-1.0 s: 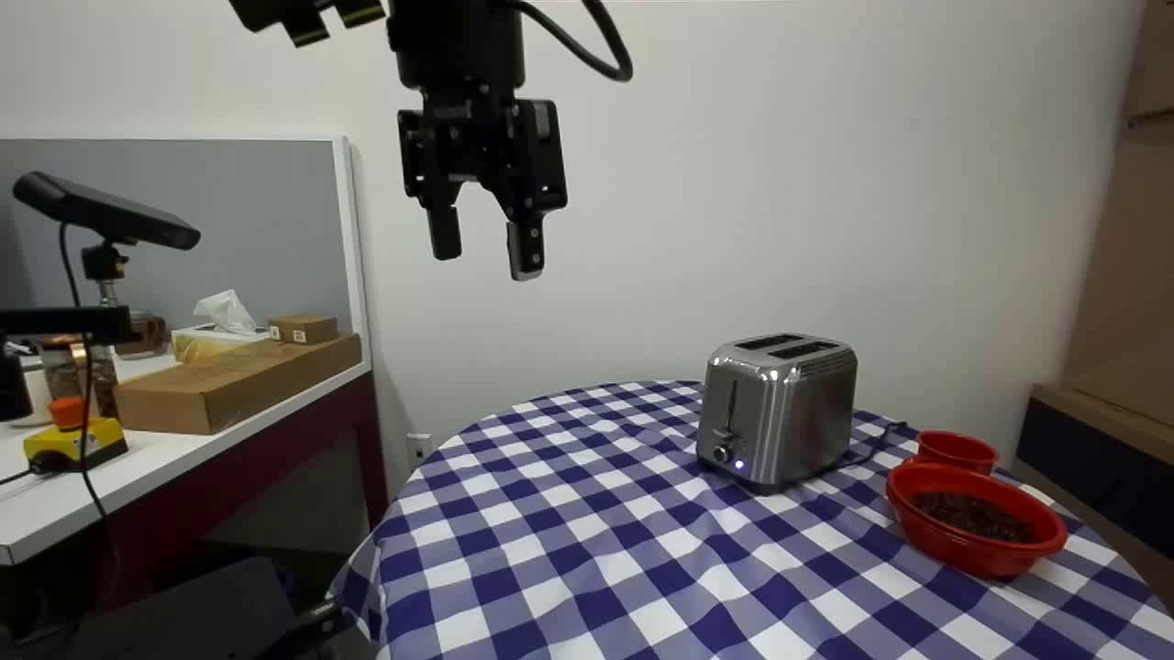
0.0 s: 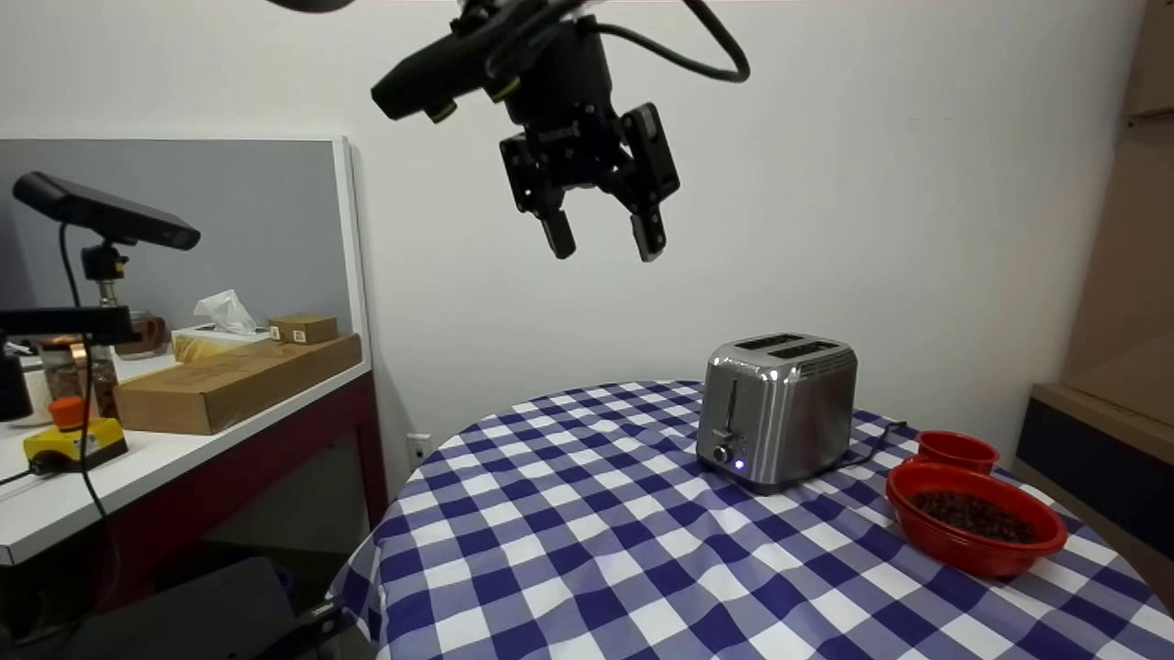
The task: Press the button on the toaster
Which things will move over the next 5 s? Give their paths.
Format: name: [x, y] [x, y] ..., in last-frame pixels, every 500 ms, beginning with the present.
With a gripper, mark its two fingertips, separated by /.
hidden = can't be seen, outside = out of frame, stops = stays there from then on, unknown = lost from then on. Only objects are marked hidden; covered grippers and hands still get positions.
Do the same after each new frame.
gripper: [649, 259]/[570, 256] [686, 356]/[611, 345] [710, 422]/[640, 408] [783, 440]/[716, 425] [757, 460]/[701, 446] [762, 482]/[707, 469] [792, 483]/[733, 471] [798, 486]/[740, 474] [791, 481]/[734, 469] stops

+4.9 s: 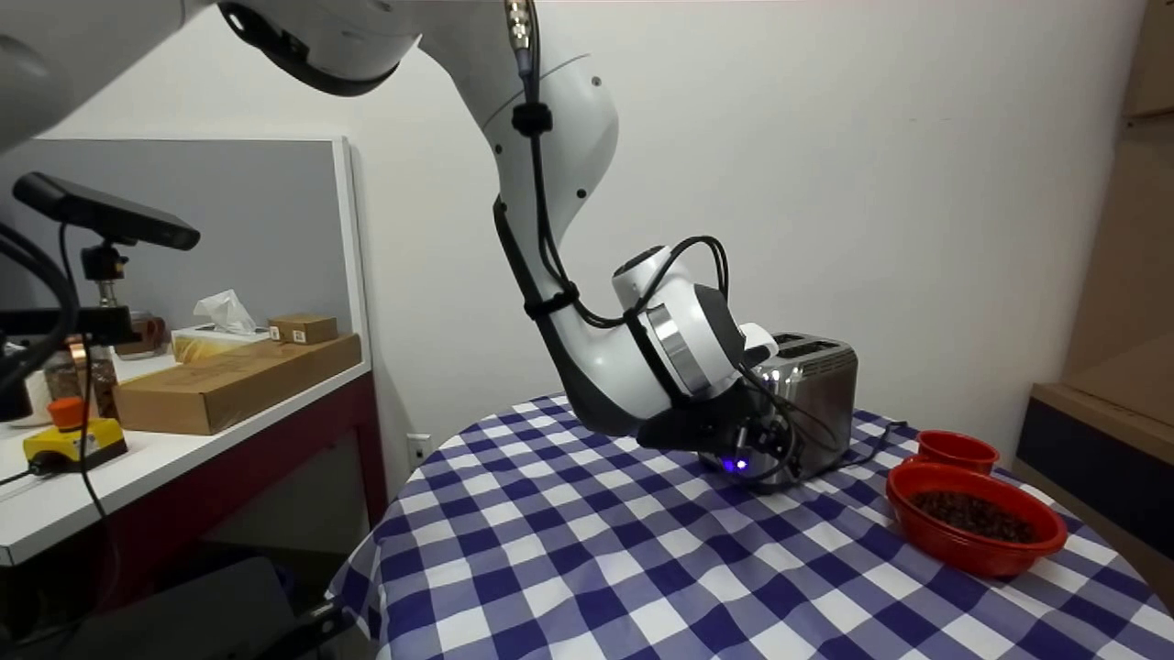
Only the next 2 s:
gripper: [789, 477]/[732, 469] [798, 479]/[741, 471] [791, 486]/[735, 475] [693, 478]/[647, 456] [627, 432]/[584, 407]

